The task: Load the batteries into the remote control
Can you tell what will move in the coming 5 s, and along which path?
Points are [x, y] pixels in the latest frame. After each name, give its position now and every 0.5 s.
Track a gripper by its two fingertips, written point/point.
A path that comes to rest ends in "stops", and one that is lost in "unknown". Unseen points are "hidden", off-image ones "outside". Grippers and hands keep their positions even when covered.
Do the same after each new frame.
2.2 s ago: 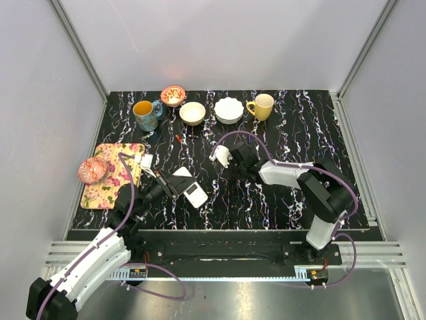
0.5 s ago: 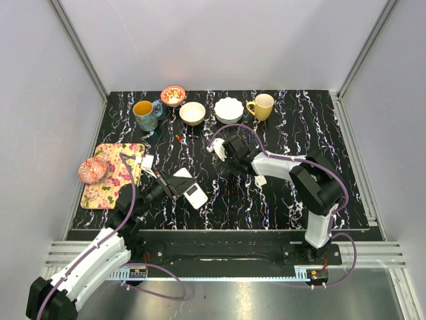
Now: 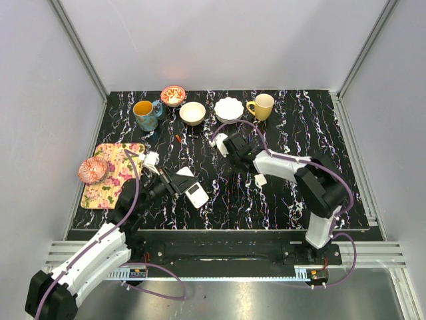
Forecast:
white remote control: [192, 187] [202, 177] [209, 177] [212, 181] stops
dark battery: hidden [230, 155] [223, 182] hidden hidden hidden hidden hidden hidden hidden hidden
left gripper: [198, 179]/[195, 184] [208, 169]/[206, 174] [217, 169]/[215, 173] [222, 175]/[219, 178] stops
right gripper: [233, 171]/[236, 173] [229, 154]/[231, 158] [221, 183]/[222, 187] [214, 193]/[215, 197] stops

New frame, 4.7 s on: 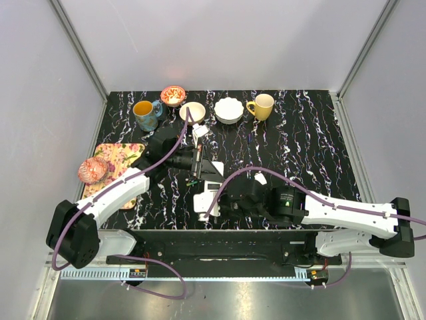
right gripper: [212, 195]/[213, 199] [212, 196]/[213, 200] [213, 196]/[214, 200] [216, 196]/[217, 200] [216, 195]/[218, 199] [216, 195]/[218, 199] [216, 195]/[218, 199] [217, 193]/[218, 197] [219, 188]/[222, 191] [226, 175]/[231, 173] [234, 169]/[237, 171]

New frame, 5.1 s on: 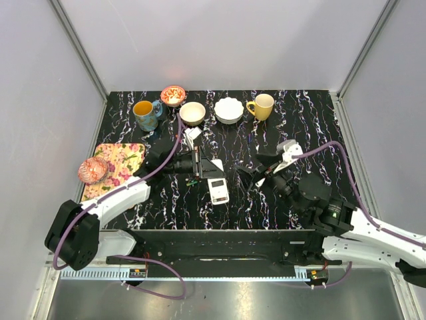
white remote control: [217, 182] [218, 170] [217, 168] [217, 168] [216, 168] [216, 168] [215, 167] [215, 168] [208, 175] [197, 187] [194, 188]
dark battery: [220, 199] [224, 186] [225, 183] [225, 183] [224, 183] hidden hidden hidden [217, 190] [207, 201] [205, 202]
left gripper: [224, 173]/[222, 177] [224, 162]/[221, 167] [223, 159]/[220, 164] [223, 159]/[220, 165] [223, 160]/[220, 165] [222, 159]/[220, 165] [222, 159]/[219, 164] [221, 159]/[219, 165] [214, 165]/[210, 171] [202, 178]/[199, 184] [199, 179]/[196, 185]
right gripper: [236, 168]/[238, 171] [221, 187]/[225, 189] [218, 191]/[222, 193] [219, 190]/[222, 192] [217, 187]/[220, 190] [217, 185]/[220, 188] [217, 183]/[220, 187] [217, 182]/[221, 186] [237, 170]/[240, 172] [251, 166]/[255, 170] [253, 154]/[260, 157]

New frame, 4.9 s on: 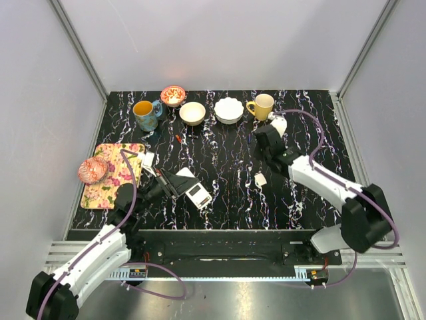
white remote control: [194, 188] [196, 189] [196, 189] [196, 190] [196, 190] [198, 191] [199, 193] [199, 193] stops
dark battery: [204, 201] [206, 203] [206, 203] [206, 203] [206, 203] [207, 206] [208, 209] [207, 209] stops
blue-purple battery: [249, 139] hidden hidden hidden hidden hidden [240, 175] [237, 174] [234, 174] [237, 171] hidden
left gripper: [199, 179]/[196, 185] [201, 179]/[198, 185] [201, 180]/[198, 186] [202, 181]/[198, 187] [202, 181]/[198, 187] [204, 183]/[200, 188] [206, 185]/[203, 190] [206, 186]/[203, 191] [206, 187]/[202, 191] stops
right gripper: [255, 155]/[261, 158] [243, 146]/[252, 148] [245, 141]/[254, 141] [246, 140]/[252, 141] [248, 143]/[252, 144] [245, 156]/[248, 158] [241, 170]/[243, 173] [238, 173]/[239, 177] [235, 173]/[236, 177] [238, 170]/[240, 174] [237, 172]/[241, 174]

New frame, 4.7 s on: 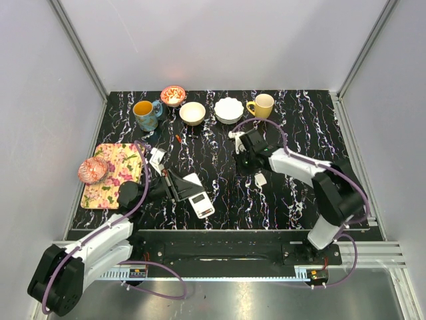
white remote control: [198, 195] [197, 197] [196, 198] [196, 199] [195, 200] [193, 202] [192, 205] [191, 206] [191, 206] [191, 206] [194, 203]
dark battery: [206, 211] [206, 213] [205, 214] [204, 215] [203, 216] [202, 218] [200, 221] [200, 222] [200, 222] [200, 222] [202, 219]
blue-purple battery: hidden hidden [238, 174] [236, 173] hidden hidden hidden hidden [231, 172] [230, 169] hidden
left gripper: [204, 189]/[201, 193] [204, 190]/[200, 195] [203, 191]/[199, 196] [202, 192]/[198, 197] [202, 193]/[198, 198] [200, 195]/[196, 200] [198, 198]/[194, 203] [197, 199]/[194, 203] [197, 199]/[194, 203] [197, 198]/[194, 203] [200, 196]/[196, 201]
right gripper: [238, 172]/[242, 175] [236, 172]/[240, 173] [234, 171]/[240, 171] [230, 170]/[240, 167] [230, 174]/[238, 172] [231, 170]/[236, 171] [231, 166]/[234, 171] [229, 167]/[230, 176] [227, 162]/[230, 170] [219, 140]/[226, 148] [221, 165]/[231, 166]

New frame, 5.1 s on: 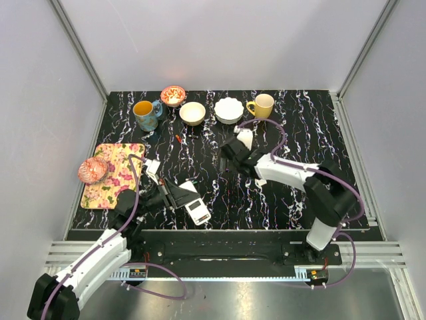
white remote control: [194, 203] [194, 203] [194, 203] [194, 203] [195, 202] [197, 199] [208, 186] hidden hidden hidden hidden
dark battery: [203, 218] [203, 218] [203, 218] [203, 218] [204, 217] [206, 214] [216, 203] hidden hidden hidden hidden
left gripper: [200, 195]/[197, 200] [200, 195]/[197, 200] [200, 195]/[197, 200] [200, 195]/[197, 200] [201, 194]/[197, 199] [203, 190]/[199, 196] [211, 176]/[208, 182] [215, 169]/[212, 175] stops
right gripper: [222, 171]/[233, 171] [220, 175]/[233, 176] [220, 174]/[233, 174] [222, 173]/[232, 174] [225, 174]/[232, 175] [227, 174]/[232, 175] [217, 170]/[221, 174] [201, 182]/[205, 186] [199, 183]/[203, 186] stops

